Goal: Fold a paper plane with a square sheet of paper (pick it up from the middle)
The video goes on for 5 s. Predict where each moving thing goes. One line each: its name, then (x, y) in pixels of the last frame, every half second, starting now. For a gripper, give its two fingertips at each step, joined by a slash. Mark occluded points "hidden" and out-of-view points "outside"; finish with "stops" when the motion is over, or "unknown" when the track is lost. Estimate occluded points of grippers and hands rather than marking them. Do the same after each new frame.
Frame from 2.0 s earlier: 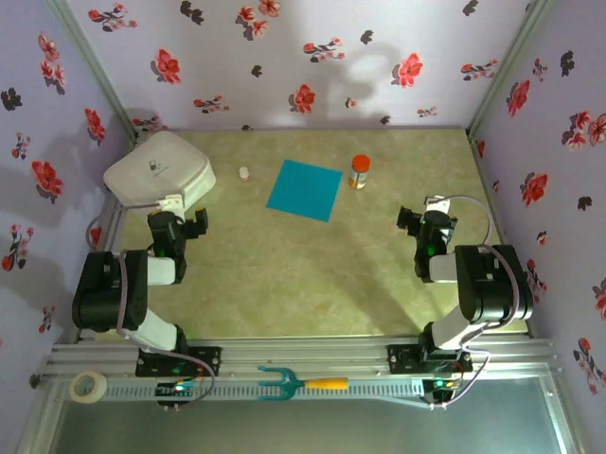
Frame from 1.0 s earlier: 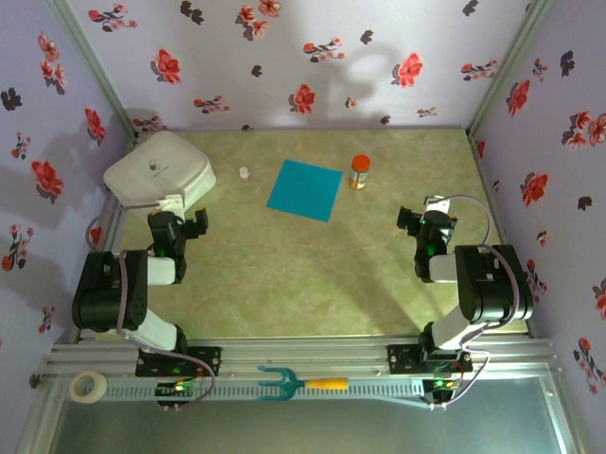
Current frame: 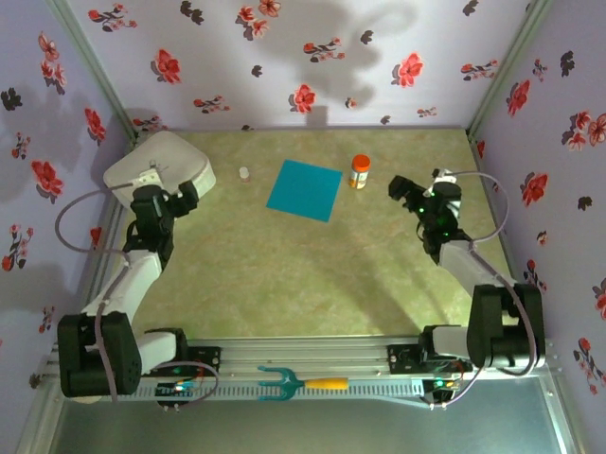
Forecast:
teal square sheet of paper: (305, 190) (305, 190) (305, 190) (306, 201) (310, 226) (309, 235) (307, 237) (305, 242) (303, 246) stops
robot's left gripper: (152, 197)/(185, 185) (195, 210)/(221, 197) (222, 215)/(248, 206) (218, 220)/(245, 210) (216, 215)/(244, 207) (217, 213)/(245, 205) (225, 217)/(251, 210) (258, 225)/(285, 223) (286, 234)/(313, 237) (285, 241)/(313, 245) (288, 241)/(318, 245)
robot's right gripper: (398, 180)/(423, 193) (326, 186)/(348, 198) (300, 190)/(324, 202) (297, 200)/(322, 211) (306, 242)/(333, 246) (305, 233)/(331, 240) (298, 241)/(323, 249) (347, 221)/(375, 234) (372, 234)/(399, 250) (370, 236)/(396, 251) (368, 235)/(394, 250)

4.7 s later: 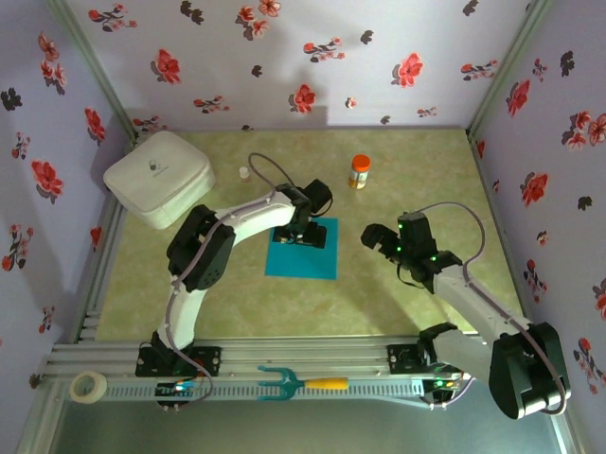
teal square sheet of paper: (302, 248) (302, 248) (302, 248) (302, 248) (302, 247) (303, 245) (312, 235) (323, 224) (324, 232) (324, 243) (325, 247)
robot's left gripper: (287, 241)/(316, 245) (288, 243)/(317, 247) (288, 244)/(317, 248) (288, 244)/(317, 248) (291, 243)/(314, 247) (295, 242)/(309, 244) (299, 226)/(312, 226) (314, 225)/(324, 220) (318, 231)/(326, 225) (317, 247)/(325, 241) (317, 248)/(326, 242)
robot's right gripper: (369, 235)/(395, 250) (367, 236)/(392, 251) (366, 237)/(391, 253) (366, 238)/(391, 254) (366, 238)/(391, 254) (367, 237)/(392, 255) (371, 233)/(396, 253) (370, 220)/(394, 238) (363, 216)/(385, 231) (354, 220)/(373, 235) (350, 221)/(367, 236)

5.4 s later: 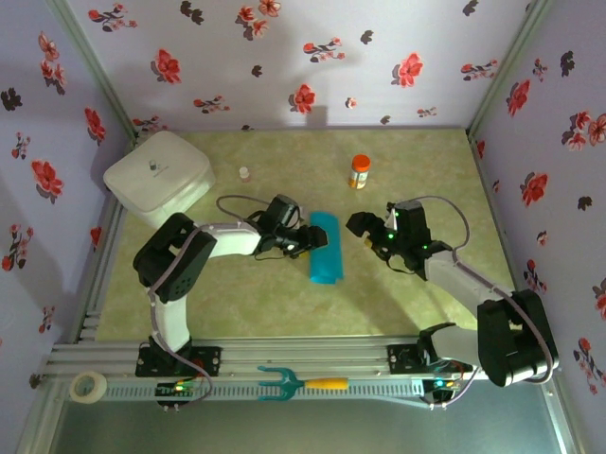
robot's left gripper: (313, 250)/(326, 243) (305, 251)/(319, 247) (302, 251)/(317, 247) (303, 252)/(319, 249) (303, 252)/(320, 249) (300, 248)/(319, 244) (306, 249)/(320, 244) (304, 253)/(319, 247) (307, 253)/(318, 249) stops
robot's right gripper: (349, 224)/(365, 240) (346, 226)/(363, 242) (344, 228)/(360, 243) (341, 242)/(346, 246) (328, 248)/(328, 248) (330, 254)/(331, 254) stops

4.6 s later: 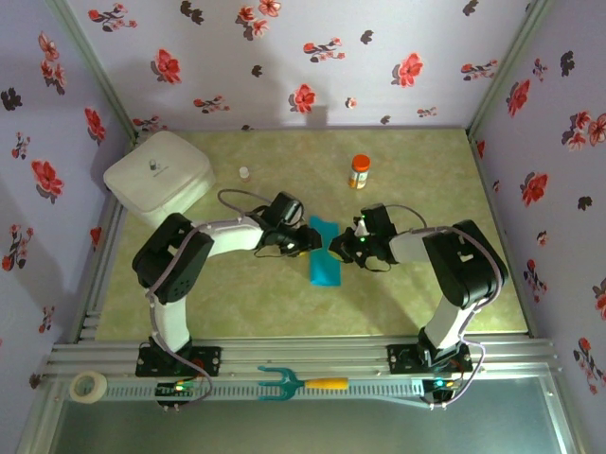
robot's right gripper: (328, 251)/(330, 252) (329, 253)/(331, 255) (340, 235)/(344, 239) (358, 235)/(364, 240) (358, 238)/(364, 243) (357, 239)/(363, 244) stops

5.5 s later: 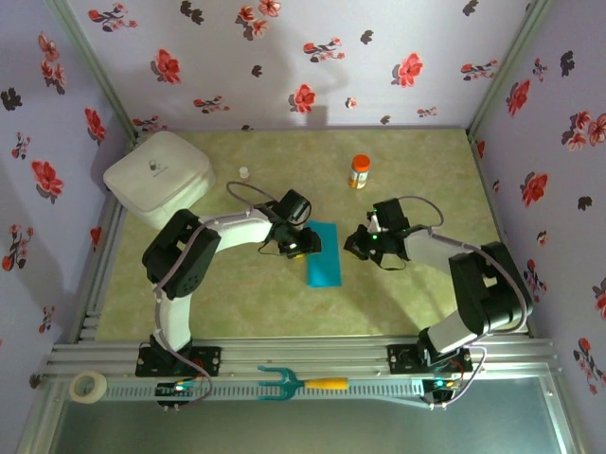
robot's left gripper: (306, 254)/(316, 251) (306, 254)/(316, 251) (306, 254)/(317, 251) (295, 241)/(307, 238) (315, 237)/(315, 237) (317, 247)/(317, 247) (311, 255)/(311, 255) (309, 243)/(309, 243) (305, 242)/(305, 242) (303, 237)/(303, 237) (306, 227)/(306, 227)
robot's right gripper: (345, 249)/(346, 249) (331, 250)/(331, 251) (329, 255)/(330, 255) stops

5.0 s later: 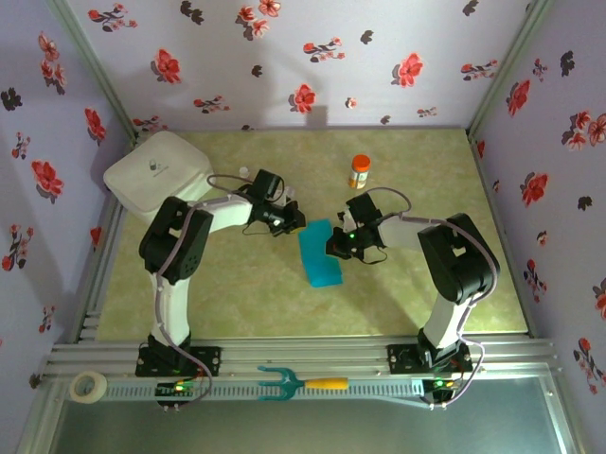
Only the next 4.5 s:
robot's left gripper: (305, 227)/(306, 227) (302, 230)/(303, 230) (295, 220)/(295, 220) (306, 225)/(307, 225) (313, 253)/(314, 253) (309, 261)/(310, 261) (315, 258)/(315, 258) (310, 271)/(311, 271) (314, 270)/(315, 270) (312, 278)/(312, 278)

